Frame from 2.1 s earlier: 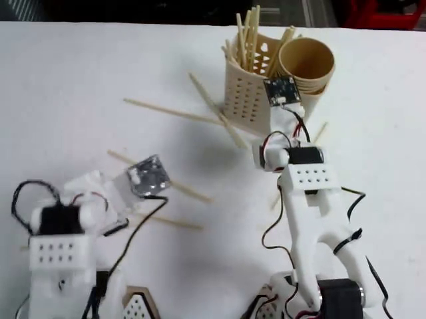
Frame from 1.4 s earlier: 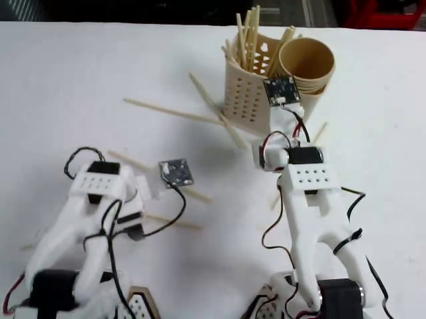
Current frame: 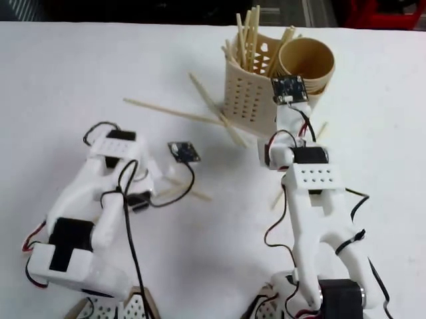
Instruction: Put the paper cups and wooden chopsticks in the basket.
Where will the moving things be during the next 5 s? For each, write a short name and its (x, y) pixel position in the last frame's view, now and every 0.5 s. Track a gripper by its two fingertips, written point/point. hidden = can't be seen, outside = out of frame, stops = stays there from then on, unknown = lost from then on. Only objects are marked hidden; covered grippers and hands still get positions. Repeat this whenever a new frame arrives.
wooden chopstick: (134, 202) (131, 170) (152, 124) hidden hidden hidden (249, 48) (248, 52) (247, 56) stops
left gripper: (142, 201)/(141, 197) (142, 167)/(140, 163) (170, 112)/(168, 108) (226, 52)/(222, 49) (252, 26)/(247, 24) (258, 24)/(253, 21) (265, 21)/(260, 19) (227, 45)/(216, 38) (189, 68)/(172, 57) (150, 115)/(135, 101) (133, 163)/(120, 149)
right gripper: (280, 147)/(296, 146) (280, 147)/(296, 146) (280, 147)/(296, 146) (278, 147)/(294, 146) (277, 147)/(293, 146) (277, 147)/(293, 146) (276, 147)/(292, 146) (276, 147)/(292, 146) (276, 147)/(292, 146) (284, 147)/(300, 146) (296, 146)/(312, 146)

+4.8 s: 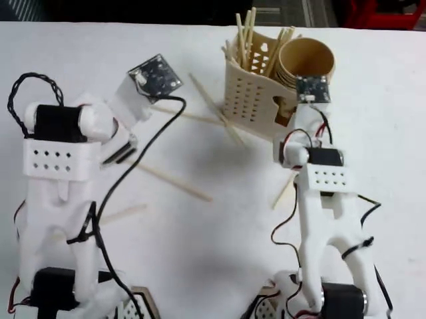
wooden chopstick: (85, 229) (85, 229) (85, 229) (85, 229) hidden hidden hidden hidden (252, 47) (260, 49) (265, 60)
left gripper: (133, 145)/(120, 132) (132, 190)/(121, 175) (132, 212)/(123, 197) (133, 216)/(126, 202) (133, 213)/(130, 206) (137, 173)/(134, 168) (155, 113)/(152, 109) (216, 36)/(211, 33) (275, 1)/(268, 0) (292, 3)/(284, 0) (278, 10)/(263, 2)

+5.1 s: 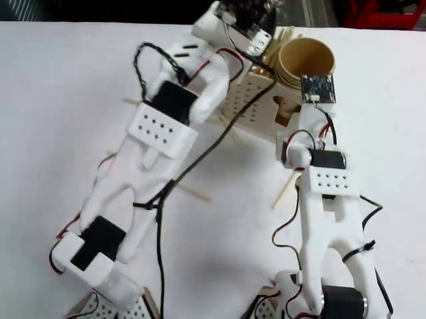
wooden chopstick: (300, 165) (300, 165) (300, 165) (300, 165) (300, 165) (301, 167) (309, 166) (317, 165) (319, 154) (291, 109) (275, 72)
left gripper: (274, 12)/(258, 3) (248, 25)/(227, 14) (220, 49)/(199, 36) (211, 69)/(191, 56) (192, 86)/(173, 73) (192, 89)/(173, 76) (175, 113)/(156, 100) (158, 134)/(138, 123) (132, 143)/(113, 137) (137, 159)/(120, 152) (138, 163)/(120, 157)
right gripper: (299, 145)/(315, 146) (307, 142)/(323, 143) (325, 136)/(341, 140) (322, 134)/(338, 139) (313, 138)/(326, 144) (315, 140)/(321, 143) (324, 137)/(329, 140) (334, 133)/(338, 135) (336, 115)/(341, 118) (303, 64)/(309, 65) (283, 26)/(289, 27)

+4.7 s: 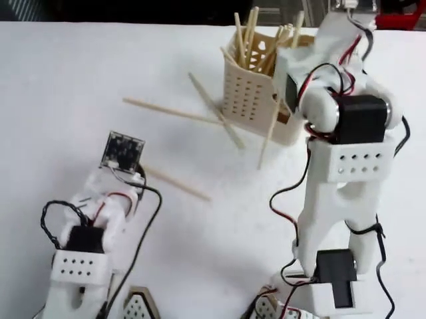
wooden chopstick: (280, 91) (272, 59) hidden hidden hidden (268, 64) stops
left gripper: (140, 165)/(122, 158) (136, 162)/(119, 157) (135, 161)/(118, 156) (131, 161)/(114, 156) (123, 159)/(105, 155) (116, 156)/(99, 154) stops
right gripper: (290, 44)/(296, 45) (278, 15)/(284, 15) (269, 9)/(275, 9) (260, 16)/(271, 15) (236, 30)/(255, 27) (182, 74)/(198, 66) (180, 110)/(193, 101) (185, 118)/(197, 109) (187, 122)/(196, 114) (187, 128)/(192, 122) (181, 130)/(185, 125)

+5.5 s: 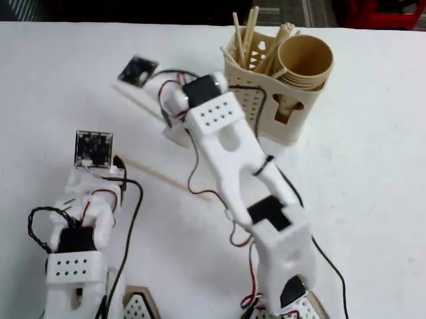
wooden chopstick: (162, 120) (200, 95) (237, 69) (252, 56) (253, 51) (253, 49) (250, 53) (248, 56) stops
right gripper: (172, 130)/(176, 126) (202, 91)/(207, 88) (232, 52)/(238, 50) (246, 32)/(252, 30) (248, 24)/(255, 23) (248, 28)/(256, 26) (242, 73)/(253, 68) (236, 119)/(250, 110) (226, 141)/(240, 132) (225, 140)/(237, 132) (229, 139)/(234, 135)

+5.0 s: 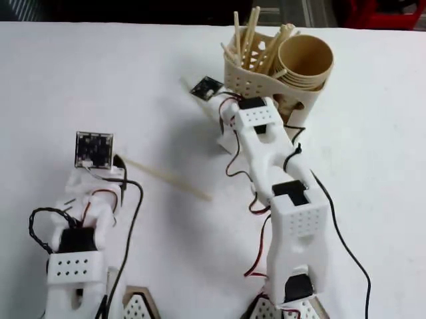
wooden chopstick: (212, 116) (214, 135) (216, 155) (214, 159) (212, 159) (210, 159) (203, 136) (192, 72) (226, 48) (241, 54) (246, 56)
right gripper: (229, 139)/(234, 135) (231, 155)/(235, 151) (233, 171)/(236, 167) (222, 167)/(225, 163) (207, 157)/(211, 153) (193, 148)/(197, 144) (188, 115)/(192, 112) (185, 56)/(190, 54) (222, 14)/(229, 12) (237, 11)/(244, 9) (242, 12)/(251, 10)

